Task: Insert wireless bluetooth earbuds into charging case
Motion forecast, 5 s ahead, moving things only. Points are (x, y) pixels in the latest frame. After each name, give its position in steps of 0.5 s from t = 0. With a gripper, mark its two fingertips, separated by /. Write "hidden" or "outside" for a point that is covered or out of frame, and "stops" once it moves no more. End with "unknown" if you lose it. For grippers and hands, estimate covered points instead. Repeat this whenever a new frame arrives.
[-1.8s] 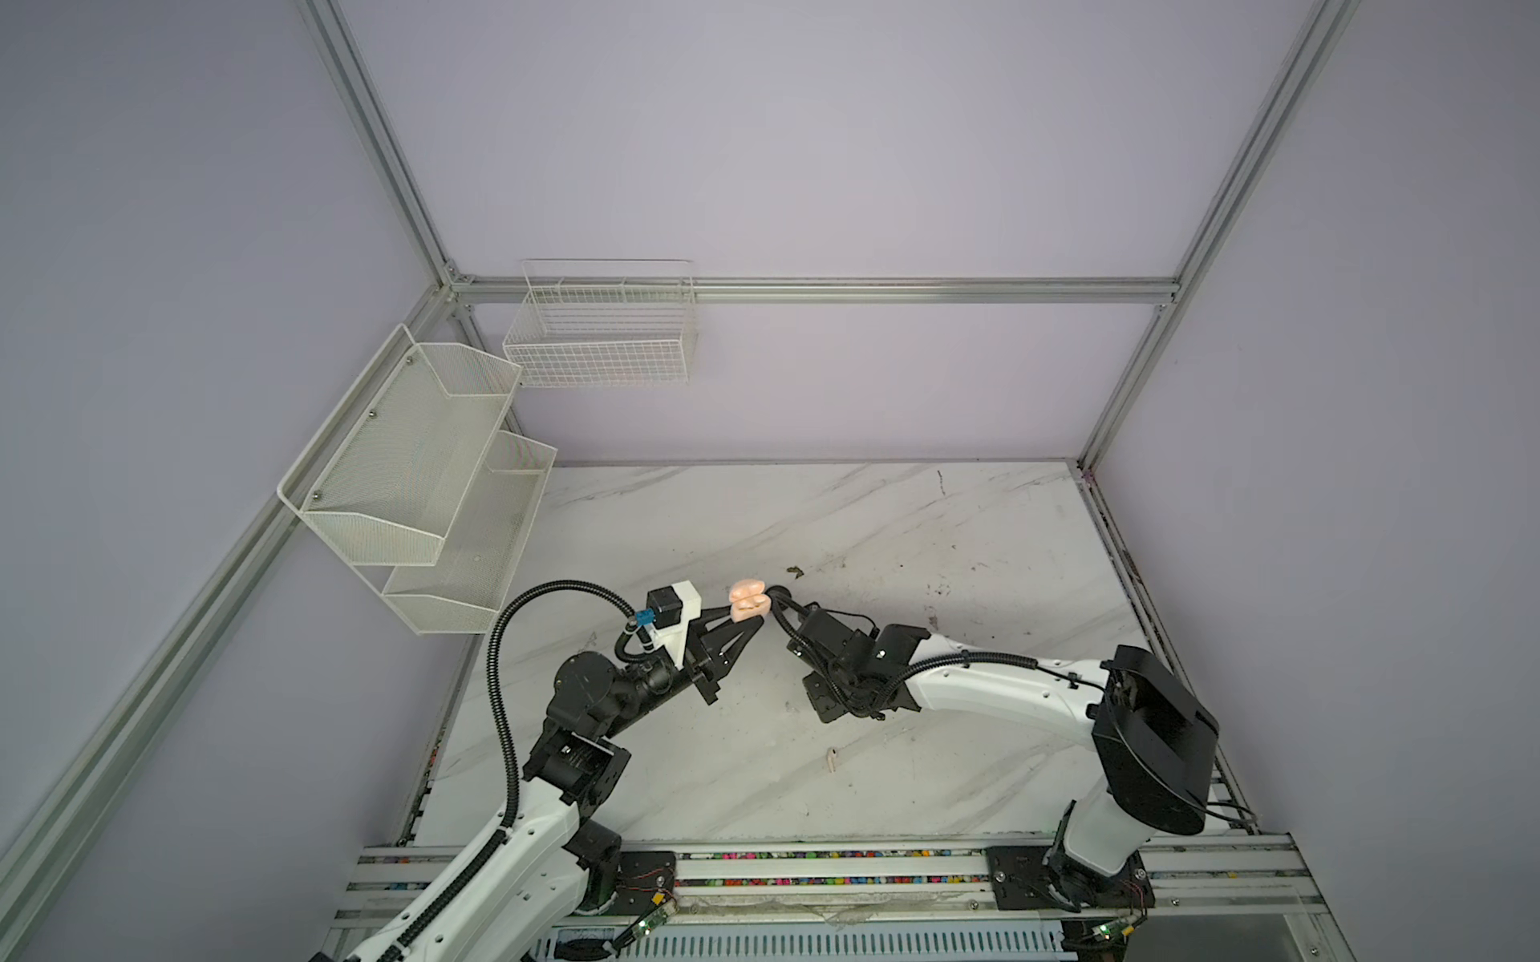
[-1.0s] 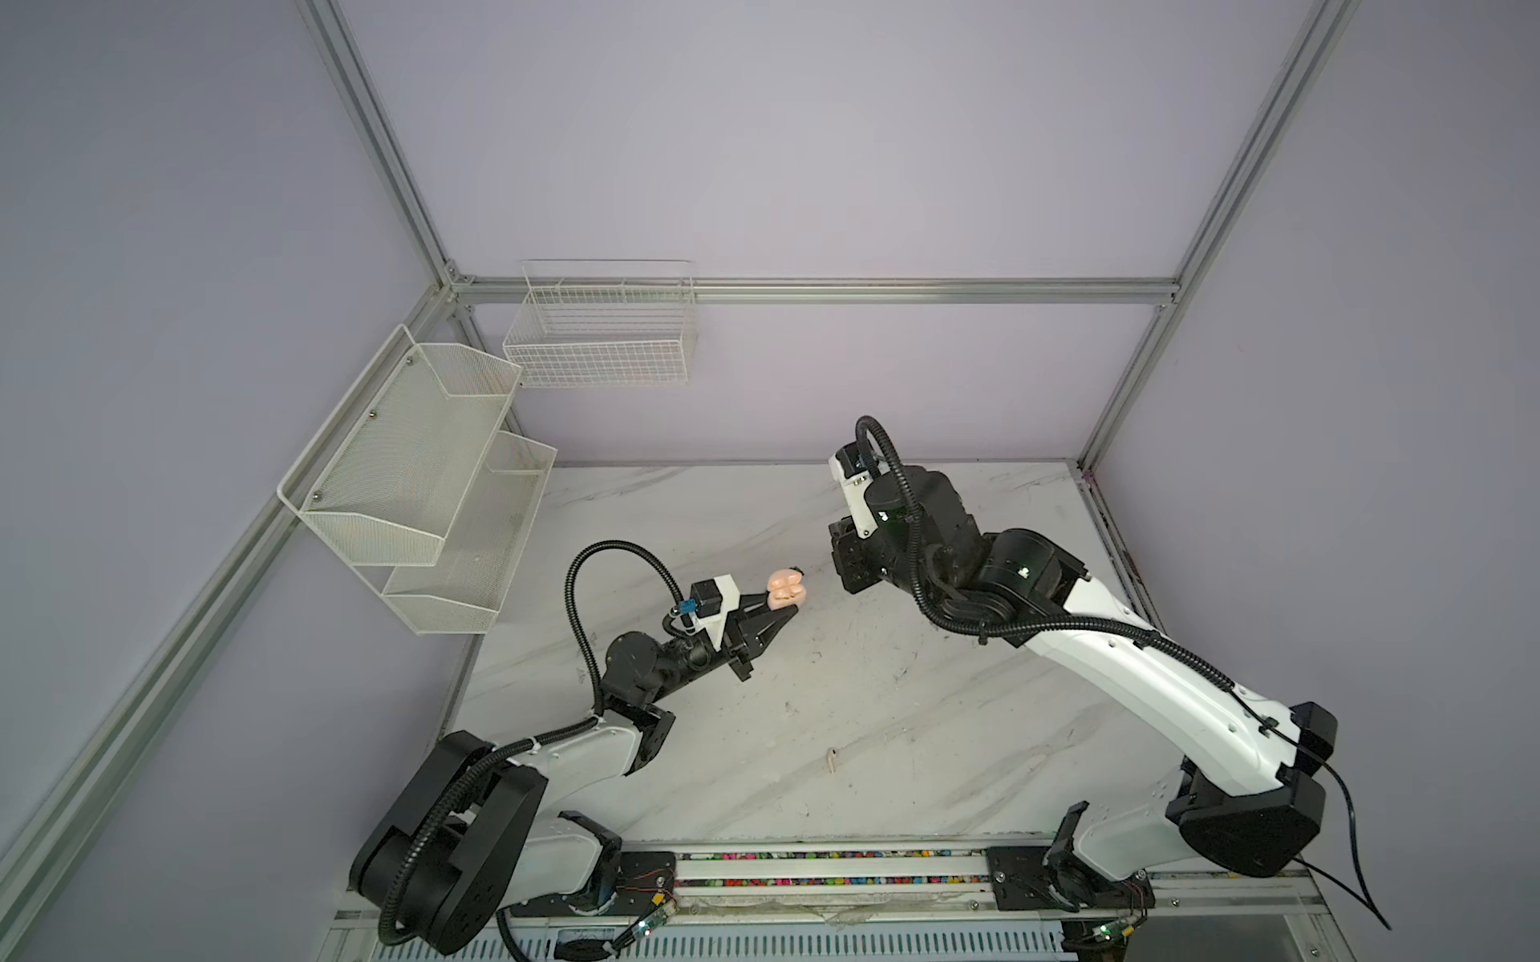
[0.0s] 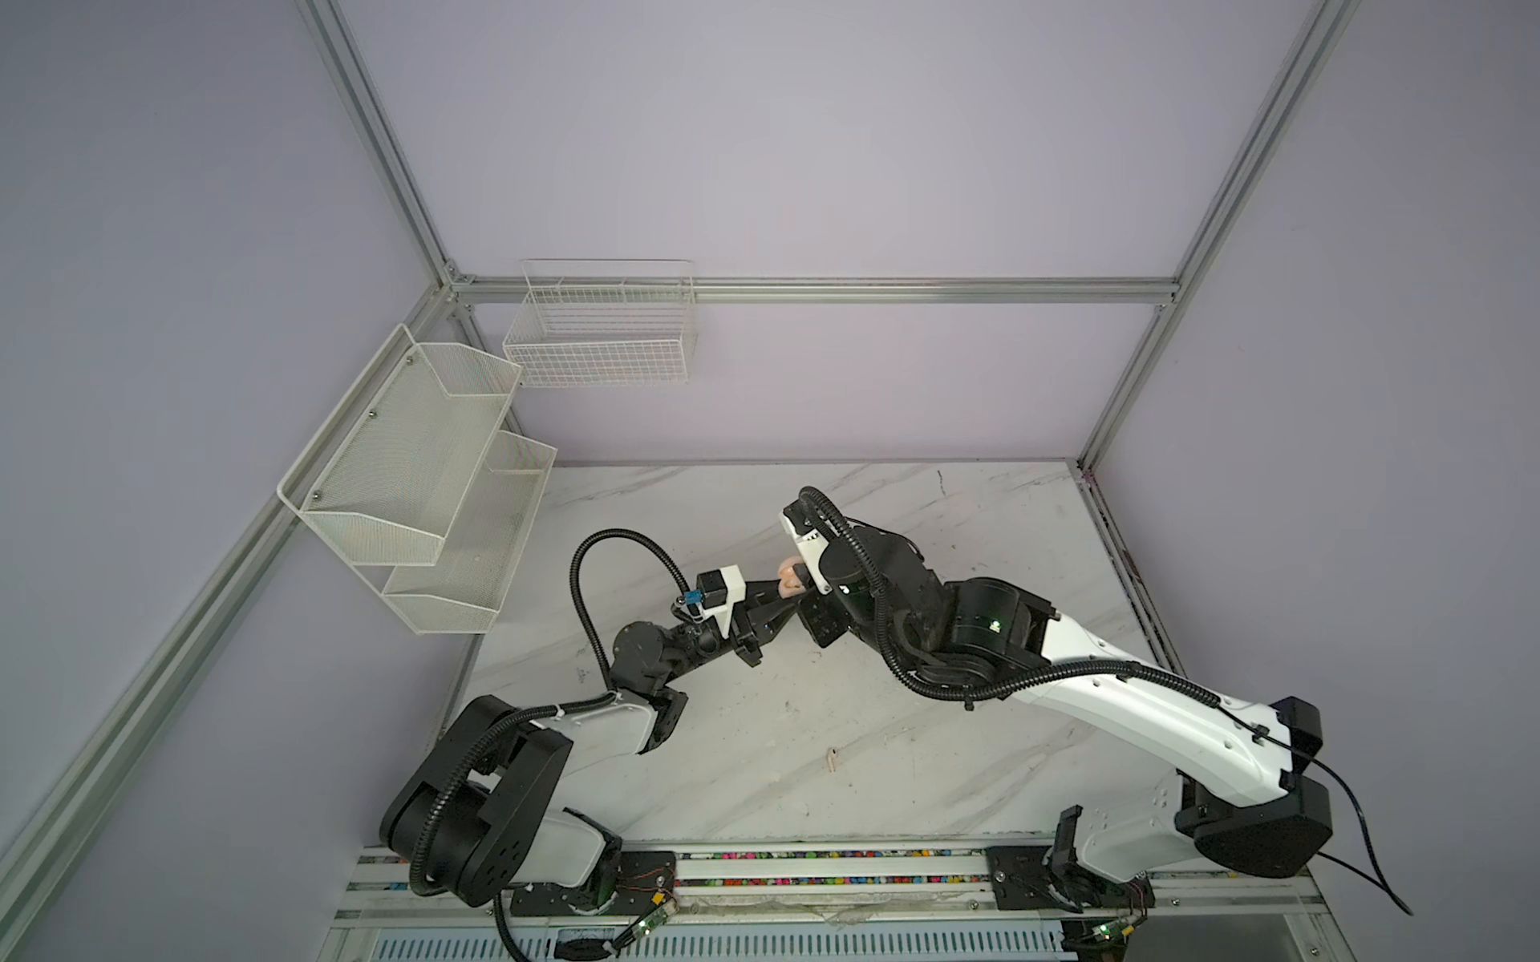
pink charging case: (796, 577) (796, 577) (796, 577) (792, 580) (792, 575) (773, 599) stops
pink earbud: hidden hidden hidden hidden (801, 580) (782, 604) stops
robot's left gripper: (800, 582)/(806, 594) (801, 583)/(807, 595) (802, 584)/(807, 596) (801, 584)/(807, 596) (797, 580)/(802, 593) (768, 612)/(775, 626) stops
robot's right gripper: (794, 568)/(800, 563) (791, 573)/(797, 568) (786, 574)/(792, 568) (771, 581)/(798, 556) (836, 581)/(865, 561) (827, 763)/(855, 751) (816, 759)/(840, 752) (837, 753)/(855, 749) (842, 733)/(861, 729) (822, 751)/(840, 748) (823, 755)/(838, 753)

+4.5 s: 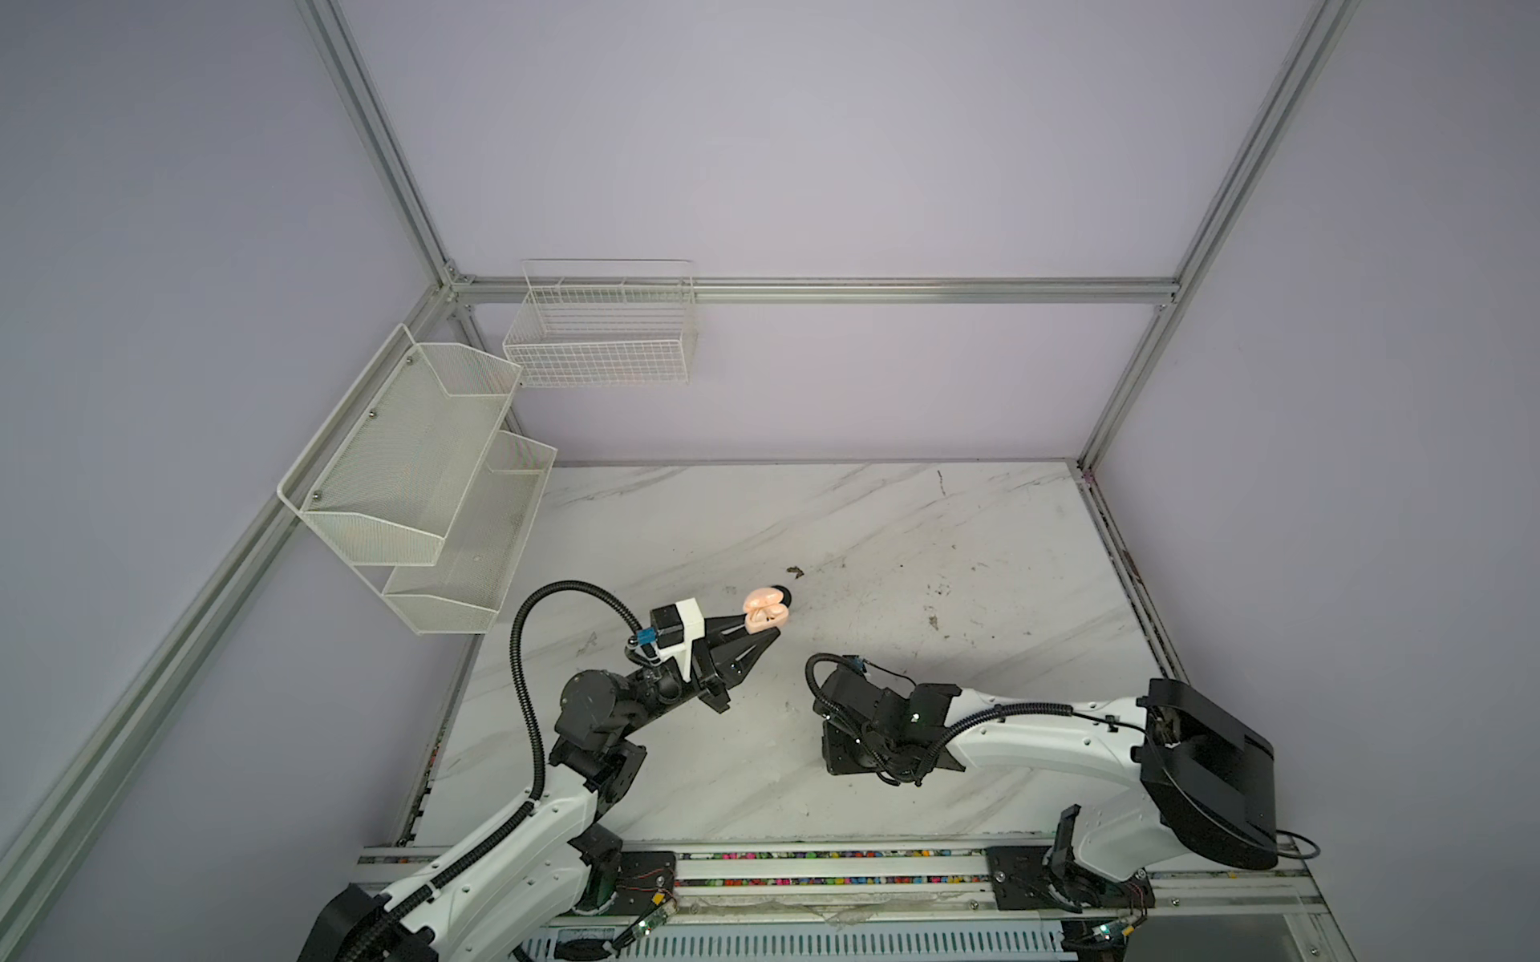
pink earbud: (775, 613) (777, 611) (775, 611) (775, 609) (778, 602) (784, 602) (789, 602) (764, 585) (752, 590) stops
pink earbud: hidden hidden hidden hidden hidden (857, 601) (825, 691) (808, 739) (806, 743) hidden hidden
robot's left gripper: (769, 615)/(776, 628) (771, 615)/(777, 627) (770, 614)/(777, 626) (769, 612)/(775, 624) (774, 605)/(780, 615) (777, 602)/(783, 612) (786, 608)/(791, 619) (760, 589)/(766, 598) (748, 595)/(755, 605) stops
robot's right gripper: (822, 751)/(840, 748) (822, 755)/(837, 752) (823, 753)/(832, 752) (828, 742)/(835, 741) (845, 653)/(851, 652) (850, 607)/(856, 606) (851, 537)/(855, 534) (856, 678)/(867, 673) (799, 731)/(819, 718) (793, 745)/(812, 730) (804, 748)/(814, 740)

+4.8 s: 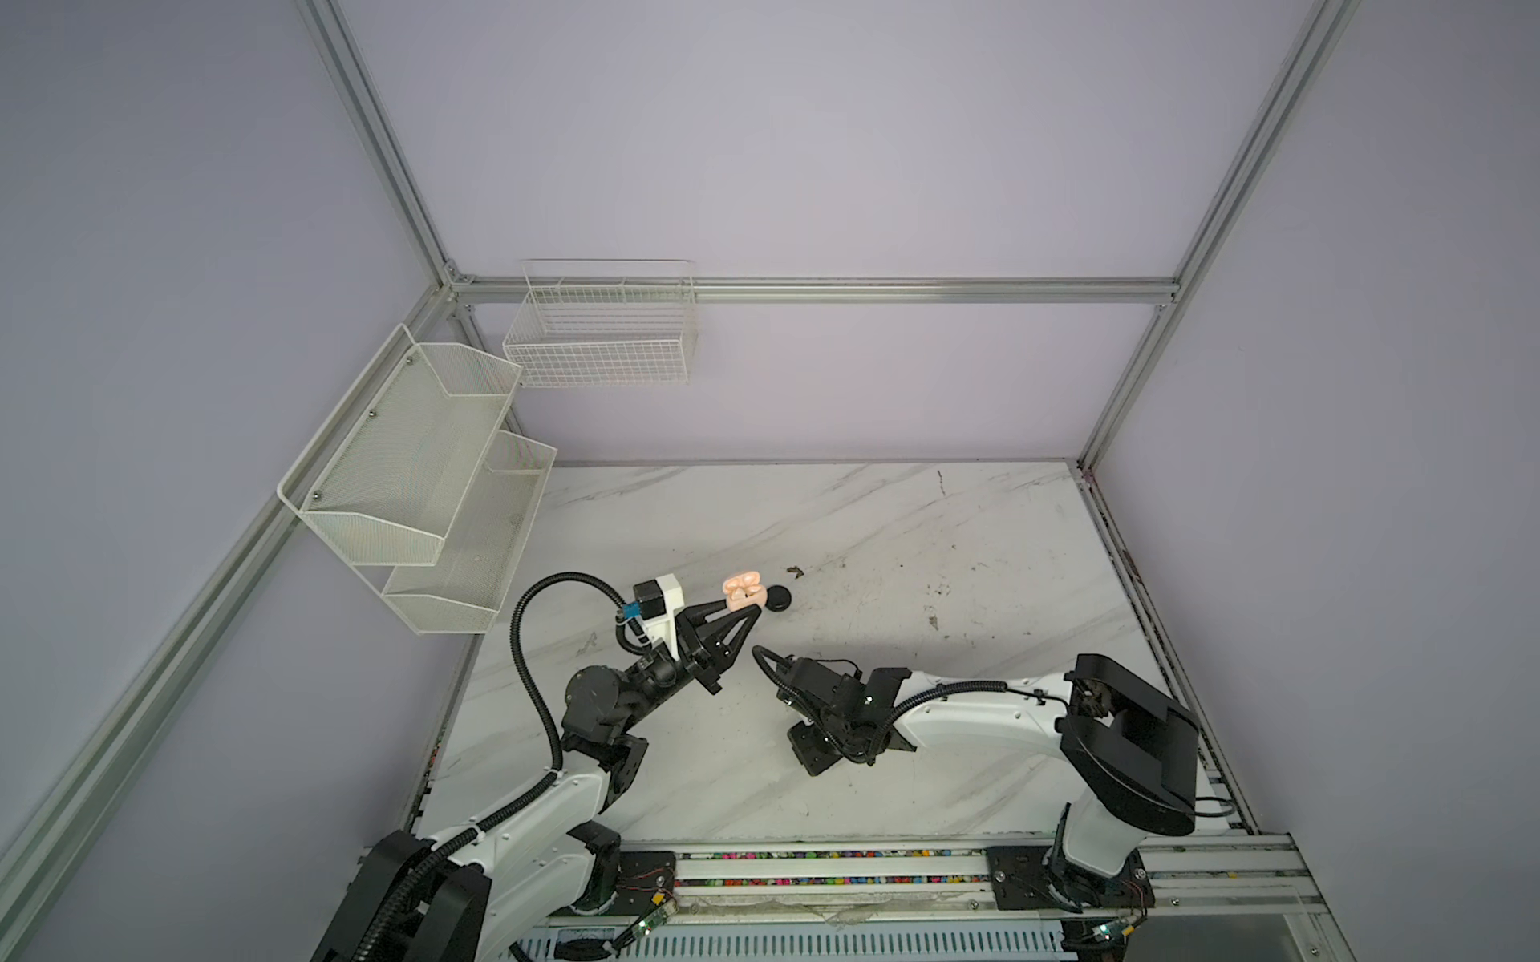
robot's right gripper: (795, 751)/(810, 738) (809, 744)/(817, 737) (828, 707)/(835, 704) (875, 720)/(882, 717) (875, 685)/(889, 682) (923, 685)/(940, 686) (892, 692)/(907, 690) (855, 685)/(870, 682) (824, 689)/(847, 683) (809, 683)/(826, 673) (808, 682)/(820, 673)

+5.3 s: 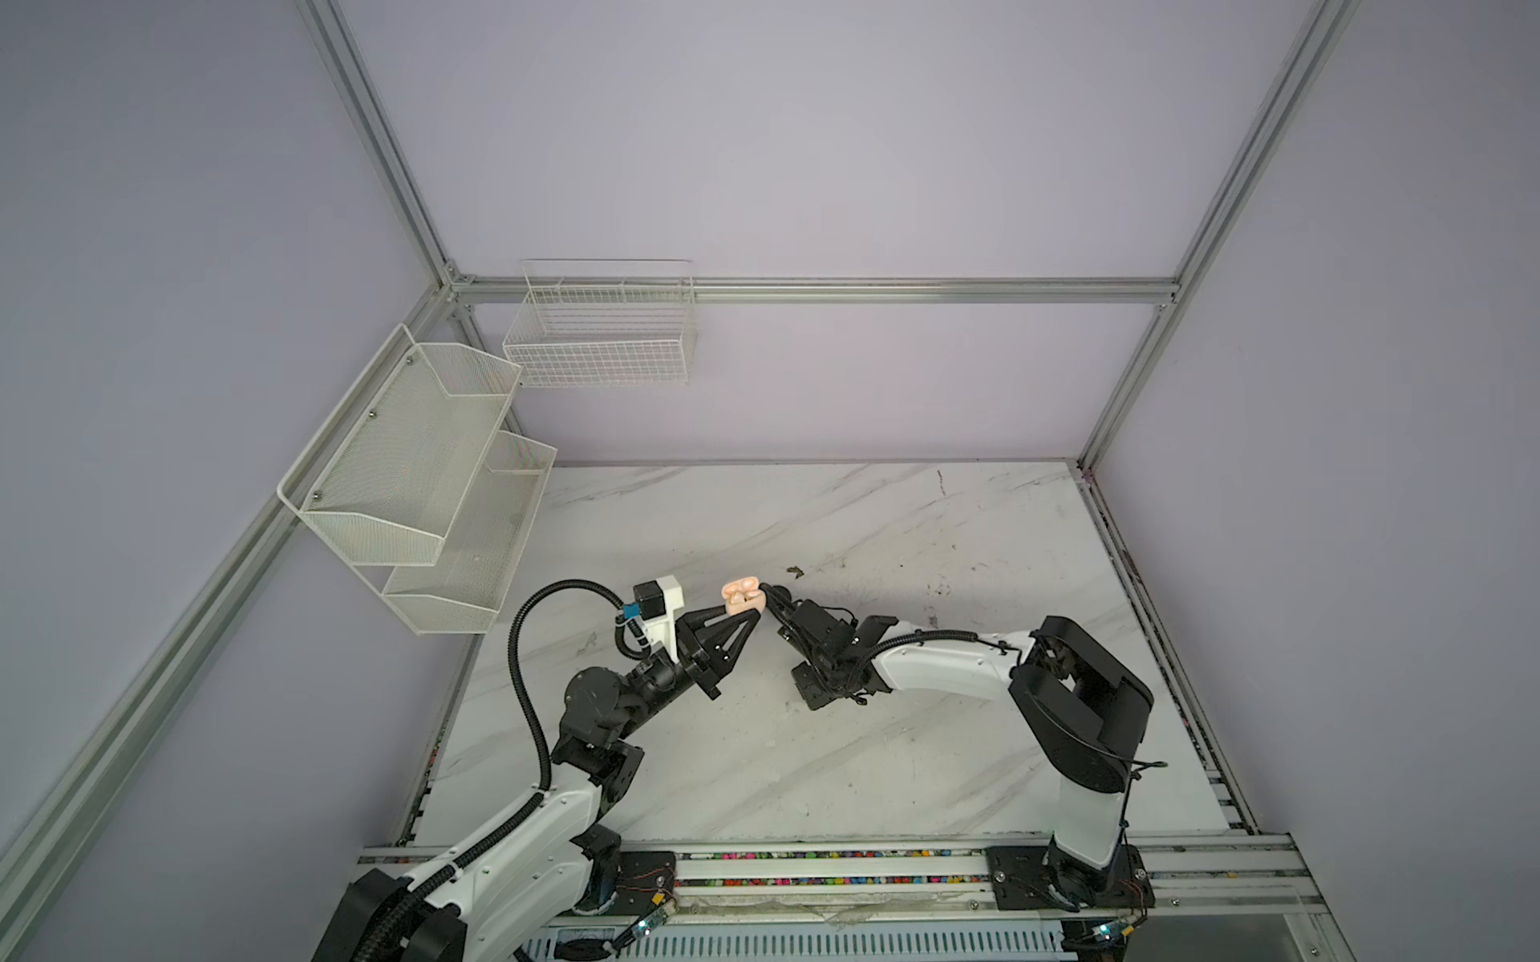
pink charging case: (744, 594) (744, 594) (744, 594) (744, 594) (744, 594) (745, 596) (748, 596) (768, 587) (782, 564) (792, 551) (806, 547)
pink earbud: (753, 596) (753, 596) (753, 596) (753, 596) (753, 596) (755, 598) (757, 599) (777, 591) (792, 570) (800, 559) (813, 554)
robot's left gripper: (749, 604)/(755, 612) (749, 604)/(756, 612) (750, 605)/(756, 612) (750, 605)/(756, 612) (750, 605)/(756, 612) (751, 606)/(758, 613) (753, 607)/(760, 613) (771, 600)/(776, 607) (790, 569)/(791, 578) (799, 565)/(799, 573) (810, 556)/(809, 565)
robot's right gripper: (810, 681)/(819, 675) (813, 682)/(821, 676) (817, 683)/(830, 676) (824, 689)/(837, 680) (825, 686)/(834, 680) (831, 671)/(839, 667) (841, 625)/(849, 622) (844, 559)/(851, 554) (833, 518)/(838, 509) (815, 513)/(819, 501) (821, 508)/(819, 496)

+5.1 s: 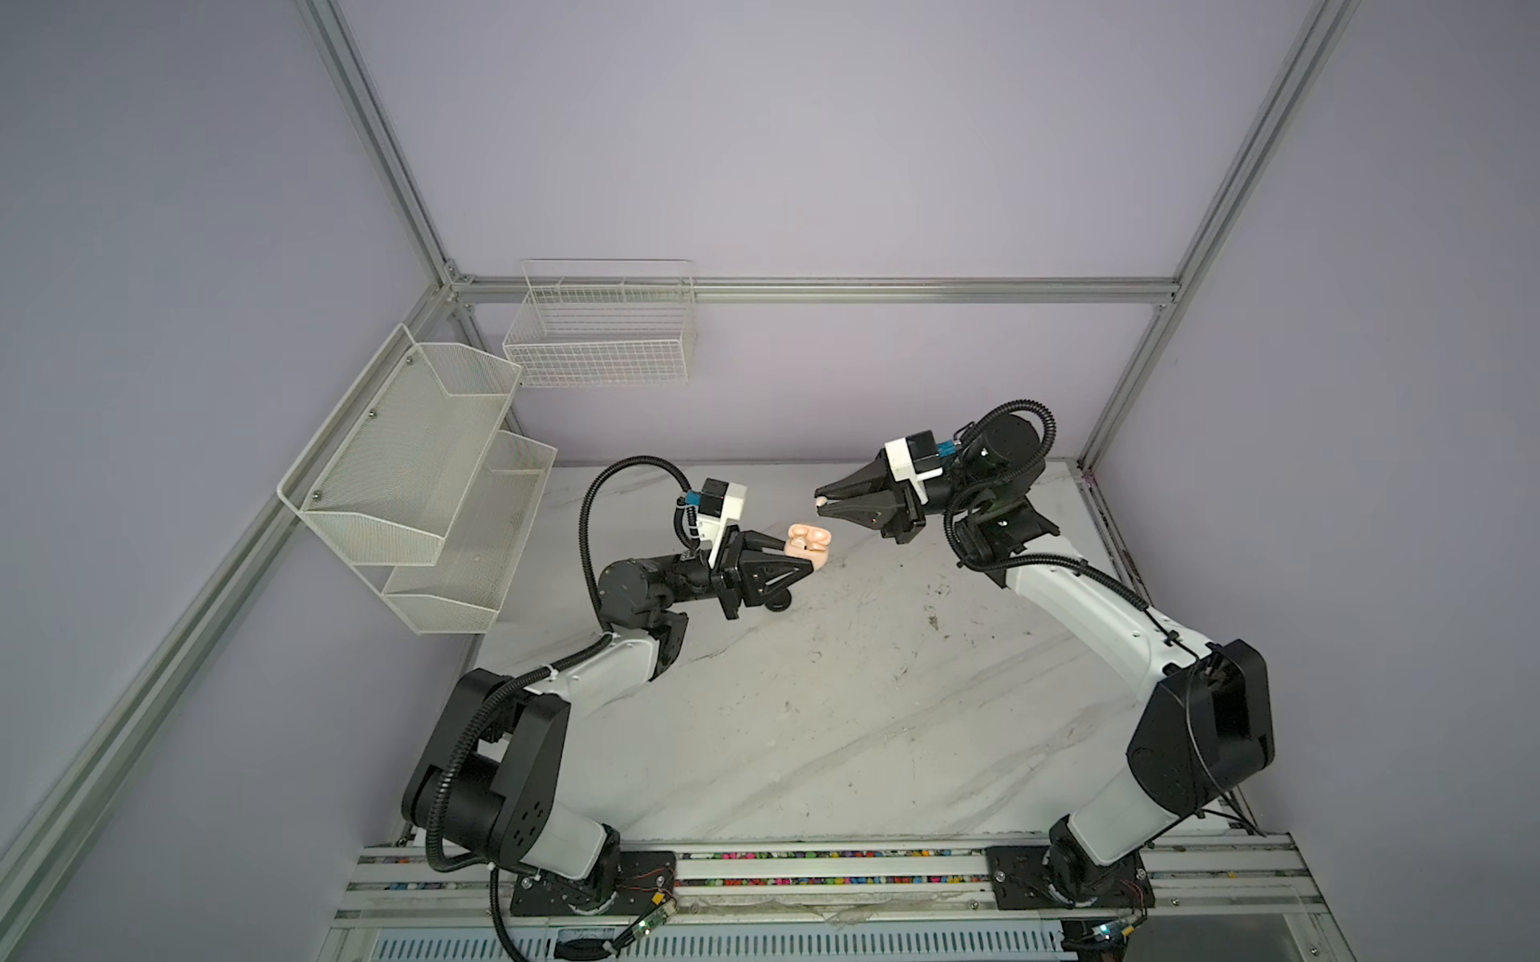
pink earbud: (821, 500) (828, 500) (820, 522) (817, 534) (822, 536) (818, 537) (818, 539) (816, 539) (816, 532) stops
robot's right gripper: (822, 513)/(820, 501) (830, 515)/(826, 502) (822, 535)/(818, 523) (819, 547)/(815, 535) (825, 549)/(822, 537) (819, 548)/(817, 536) (820, 553)/(817, 541) (817, 552)/(815, 540) (817, 541)/(817, 529) stops

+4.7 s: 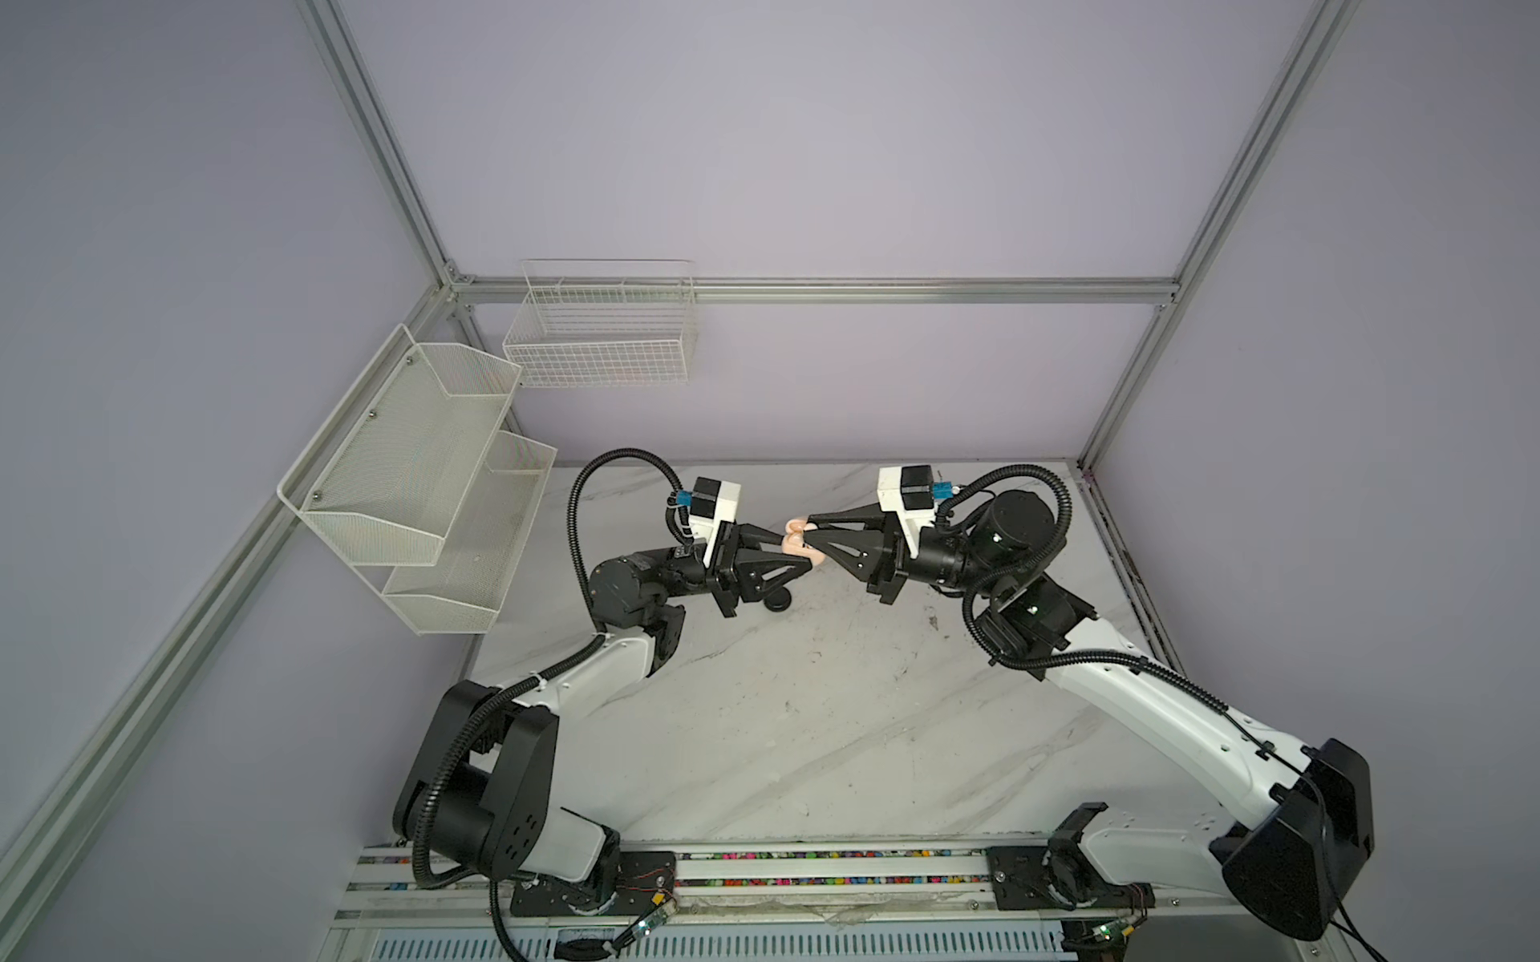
robot's right gripper: (807, 536)/(809, 525) (810, 535)/(812, 524) (801, 534)/(804, 524) (810, 537)/(813, 528) (806, 545)/(811, 527) (797, 535)/(802, 516) (788, 526)/(796, 501) (825, 492)/(844, 455) (798, 540)/(803, 518) (794, 546)/(798, 523) (798, 557)/(803, 539)

